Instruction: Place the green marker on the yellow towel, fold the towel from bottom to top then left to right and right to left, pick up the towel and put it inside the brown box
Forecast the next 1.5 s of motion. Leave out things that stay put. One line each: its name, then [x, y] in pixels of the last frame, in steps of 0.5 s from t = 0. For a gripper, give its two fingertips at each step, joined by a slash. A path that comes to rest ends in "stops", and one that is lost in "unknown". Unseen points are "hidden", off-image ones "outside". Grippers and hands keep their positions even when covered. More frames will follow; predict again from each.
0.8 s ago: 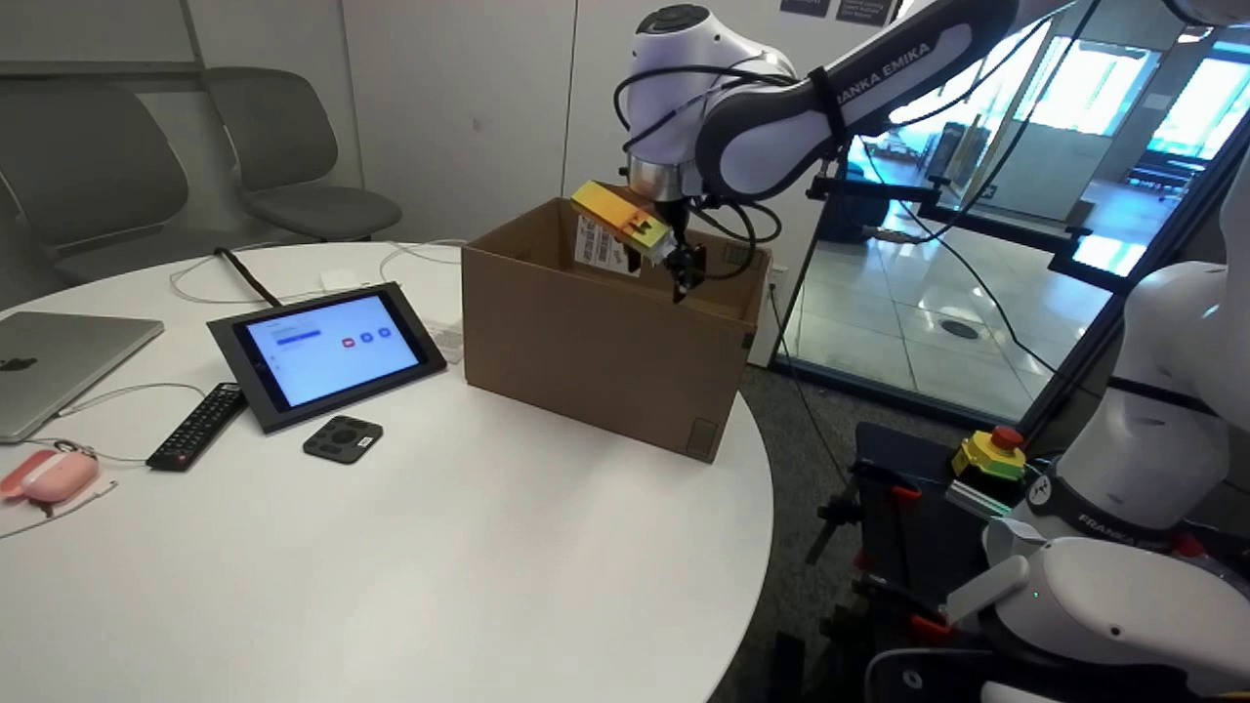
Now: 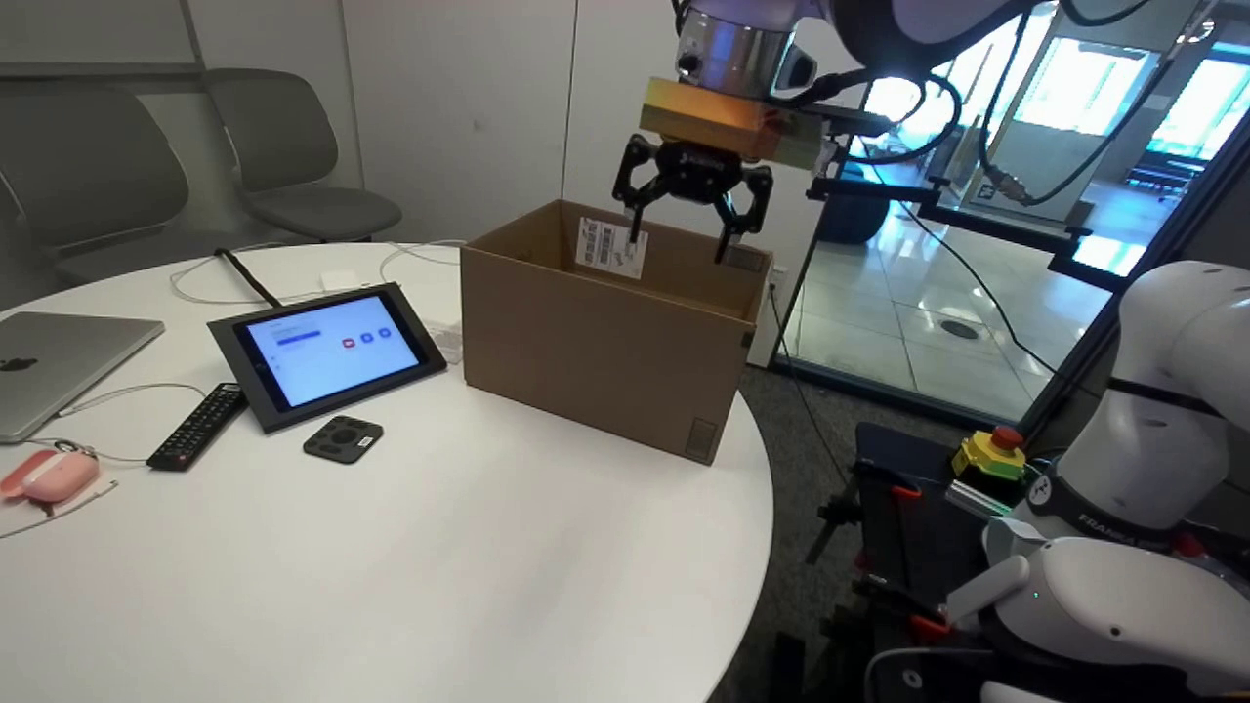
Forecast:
gripper: [712, 255]/[635, 236] [779, 219]/[697, 210] [856, 215]/[795, 219] [887, 216]/[842, 227]

